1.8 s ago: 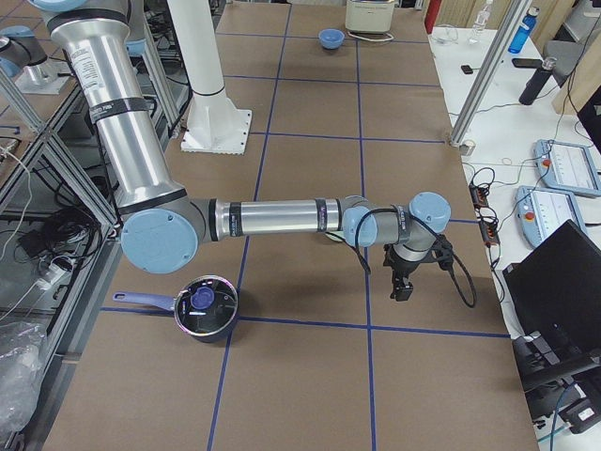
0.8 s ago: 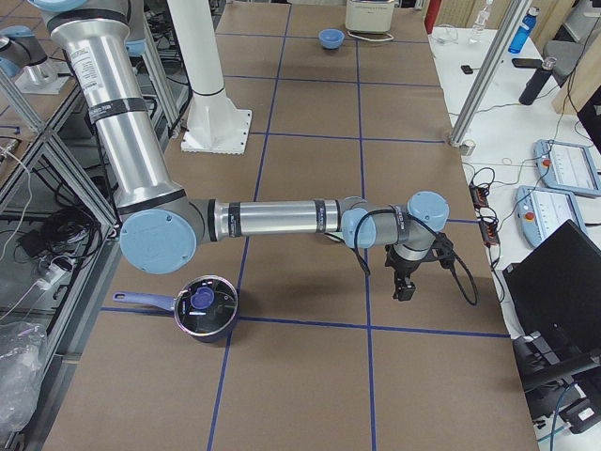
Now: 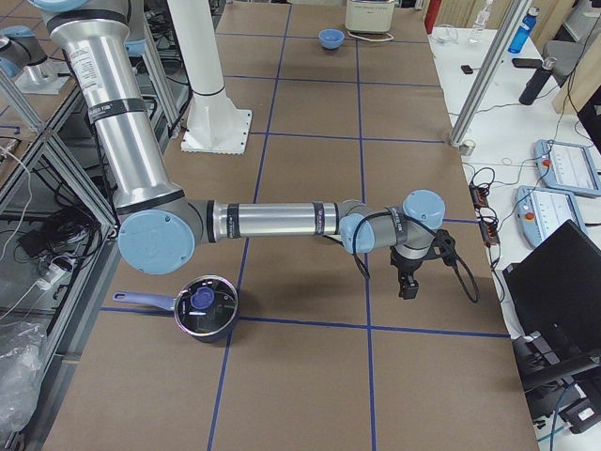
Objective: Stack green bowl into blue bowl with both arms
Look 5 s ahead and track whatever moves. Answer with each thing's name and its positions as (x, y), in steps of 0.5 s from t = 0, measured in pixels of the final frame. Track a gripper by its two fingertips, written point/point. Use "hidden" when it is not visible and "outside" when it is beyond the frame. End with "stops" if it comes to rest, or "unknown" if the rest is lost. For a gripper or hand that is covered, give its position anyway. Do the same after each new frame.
robot's left gripper: outside outside outside outside/(341, 4) (337, 6)/(336, 14) (335, 14)/(333, 21) (334, 20)/(332, 27) (333, 22)/(331, 29) (333, 24)/(331, 30) (332, 26)/(331, 30) (332, 29)/(332, 30)
robot's right gripper: (393, 265)/(402, 294) (390, 256)/(397, 285) (378, 240)/(381, 266) (370, 221)/(371, 247) (357, 219)/(358, 245) (351, 224)/(352, 249) (347, 222)/(348, 247) (347, 223)/(348, 247) (345, 226)/(346, 245) (344, 231)/(344, 242) (344, 235)/(344, 237)

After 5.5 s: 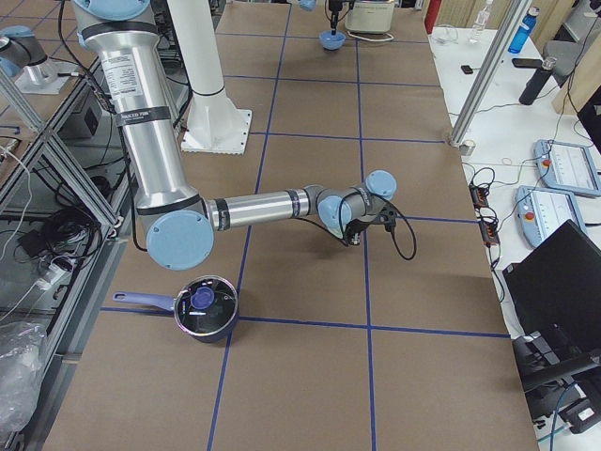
blue bowl: (332, 39) (332, 42) (333, 45) (336, 51) (338, 62) (328, 93) (325, 113) (327, 122) (326, 127) (324, 128) (322, 129)
green bowl: (339, 223) (341, 219) (345, 210) (352, 192) (358, 173) (359, 149) (360, 136) stops
robot's left gripper: (332, 30)/(332, 31) (332, 32)/(332, 32) (334, 34)/(334, 34) (337, 34)/(337, 34) (338, 51)/(338, 51) (329, 81)/(329, 81) (323, 109)/(323, 109) (326, 115)/(326, 116) (327, 116)/(327, 116) (325, 117)/(324, 118) (321, 119)/(321, 120)
robot's right gripper: (344, 236)/(344, 237) (345, 233)/(346, 234) (347, 228)/(347, 229) (349, 220)/(349, 221) (358, 188)/(358, 189) (358, 162)/(358, 163) (356, 148)/(356, 149) (357, 144)/(357, 146) stops

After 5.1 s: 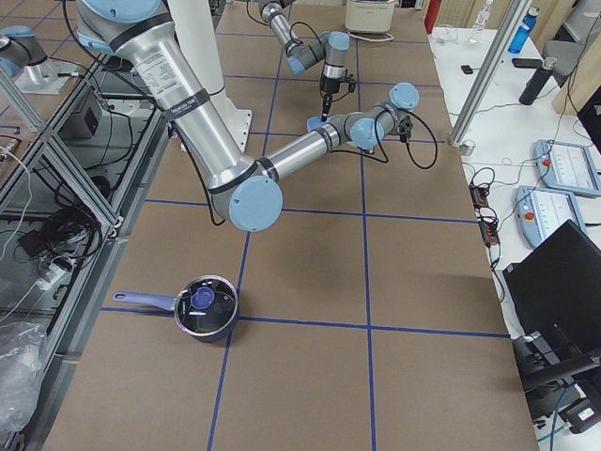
green bowl: (363, 133) (363, 130) (350, 116) (336, 110) (326, 114) (323, 120) (320, 126) stops
robot's left gripper: (321, 119)/(321, 120) (321, 114)/(320, 119) (334, 78)/(334, 83) (345, 52)/(342, 58) (344, 48)/(340, 53) (344, 48)/(340, 53) (344, 48)/(340, 53) (344, 47)/(339, 53) (346, 38)/(341, 44) (351, 15)/(345, 20) (351, 4)/(345, 9)
robot's right gripper: (359, 144)/(359, 145) (359, 143)/(359, 144) (352, 128)/(352, 129) (339, 117)/(339, 118) (325, 125)/(325, 126) (320, 130)/(320, 131) stops

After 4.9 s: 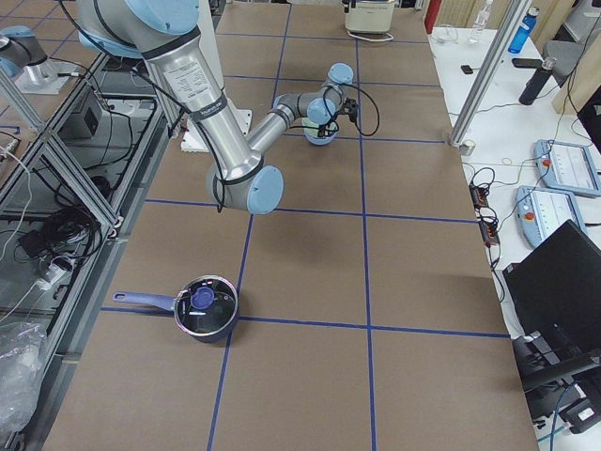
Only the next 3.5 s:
robot's left gripper: (352, 5)/(346, 10) (349, 2)/(342, 6) (348, 1)/(341, 6) (348, 2)/(341, 6) (348, 1)/(341, 6) outside/(343, 3) outside outside
robot's right gripper: (318, 133)/(318, 134) (321, 134)/(321, 135) (321, 134)/(321, 135) (321, 132)/(321, 133) (324, 124)/(325, 136) (360, 137)/(361, 158) (399, 204)/(405, 229) (406, 254)/(415, 283)

